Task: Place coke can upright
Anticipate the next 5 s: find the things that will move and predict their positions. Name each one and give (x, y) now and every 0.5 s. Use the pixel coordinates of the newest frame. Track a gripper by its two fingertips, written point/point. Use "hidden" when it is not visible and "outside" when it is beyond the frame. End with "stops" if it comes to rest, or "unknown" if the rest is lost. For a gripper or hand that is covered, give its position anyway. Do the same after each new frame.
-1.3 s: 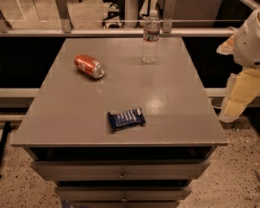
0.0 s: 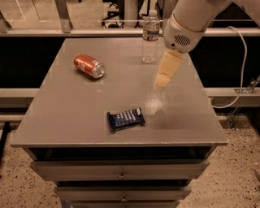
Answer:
red coke can: (89, 66) (89, 66) (89, 66) (89, 66) (89, 66) (89, 66) (89, 66) (90, 66) (97, 60) (103, 55) (109, 50)
robot gripper: (158, 88)/(165, 37) (151, 86)/(160, 36) (131, 80)/(145, 36) (107, 74)/(128, 37) (90, 73)/(116, 41) (72, 73)/(104, 44) (65, 75)/(98, 49) (74, 75)/(95, 55) (85, 68)/(101, 50) (89, 62)/(103, 45) (92, 56)/(105, 40)

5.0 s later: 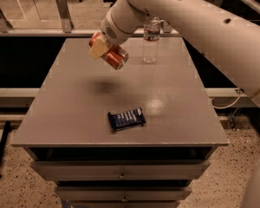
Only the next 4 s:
red coke can: (109, 50) (122, 48) (134, 48) (134, 54) (156, 64) (164, 68) (171, 73) (171, 76) (172, 78)
robot gripper: (92, 56)/(105, 40) (105, 50)/(116, 34) (117, 48)/(128, 32) (118, 54)/(131, 38) (142, 62)/(156, 48) (151, 65)/(164, 53) (160, 69)/(173, 58) (161, 87)/(176, 60) (173, 98)/(188, 62)

